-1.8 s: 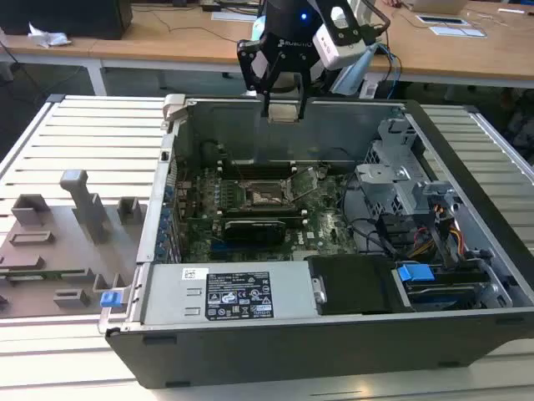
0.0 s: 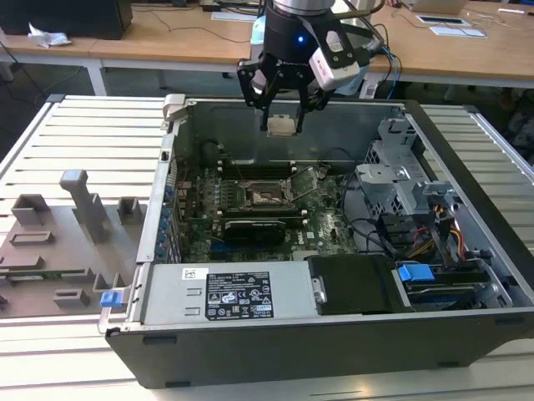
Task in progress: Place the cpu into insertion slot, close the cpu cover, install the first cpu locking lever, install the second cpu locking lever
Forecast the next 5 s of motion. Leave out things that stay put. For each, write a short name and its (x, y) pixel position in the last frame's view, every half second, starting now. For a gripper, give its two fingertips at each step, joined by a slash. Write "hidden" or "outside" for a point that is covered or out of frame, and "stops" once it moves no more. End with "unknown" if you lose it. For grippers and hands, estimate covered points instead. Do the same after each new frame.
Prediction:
silver square CPU: (281, 126) (281, 131) (280, 135) (280, 138) (280, 141) (279, 143) (279, 146) (278, 148) (278, 150) (278, 152) (278, 154)
gripper: (295, 131)/(266, 130) (294, 136)/(266, 135) (294, 139)/(266, 138) (293, 141)/(266, 140) (293, 145)/(266, 144) (292, 147)/(265, 146) (292, 149)/(265, 148) (292, 151)/(265, 150) (292, 153)/(265, 153) (291, 155)/(265, 154) (291, 158)/(264, 158)

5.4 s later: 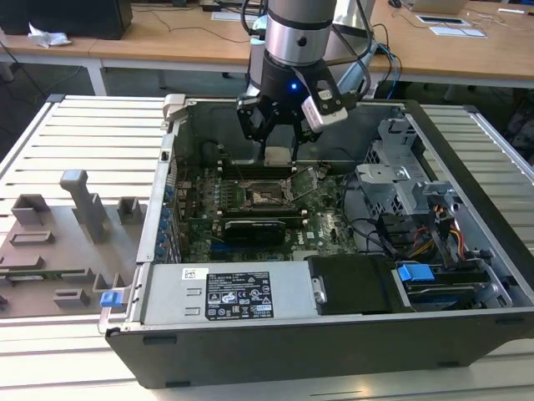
silver square CPU: (278, 156) (277, 160) (276, 165) (276, 168) stops
gripper: (291, 160)/(264, 159) (290, 163)/(264, 163) (290, 167)/(264, 166) (289, 170)/(263, 170) (288, 172)/(263, 172) stops

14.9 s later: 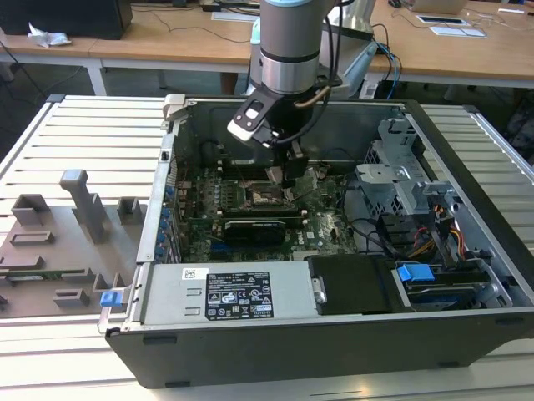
silver square CPU: (279, 174) (280, 174) (280, 174) (280, 175) (278, 176) (275, 179) (271, 183) (268, 186) (267, 188) (266, 190) (265, 192)
gripper: (288, 187)/(280, 170) (287, 187)/(281, 170) (287, 188)/(282, 170) (286, 188)/(282, 170) (285, 188)/(281, 171) (280, 193)/(277, 176) (275, 195)/(272, 178) (274, 197)/(271, 180) (272, 200)/(269, 183) (269, 203)/(267, 186) (268, 204)/(267, 186)

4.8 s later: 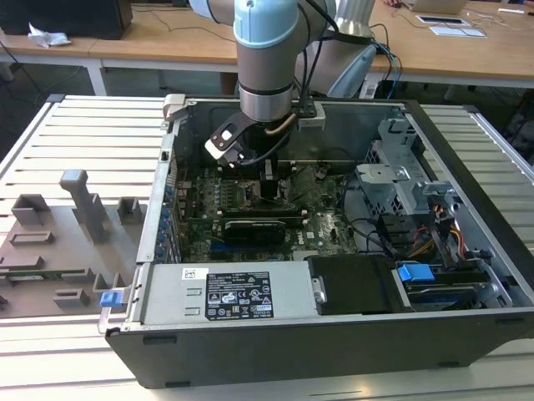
gripper: (268, 203)/(267, 186) (268, 204)/(267, 187) (269, 204)/(267, 187) (269, 204)/(267, 187) (269, 206)/(267, 186) (270, 201)/(268, 181) (269, 196)/(268, 184) (269, 186)/(269, 185) (269, 180)/(269, 180) (265, 176)/(265, 176) (266, 165)/(266, 165)

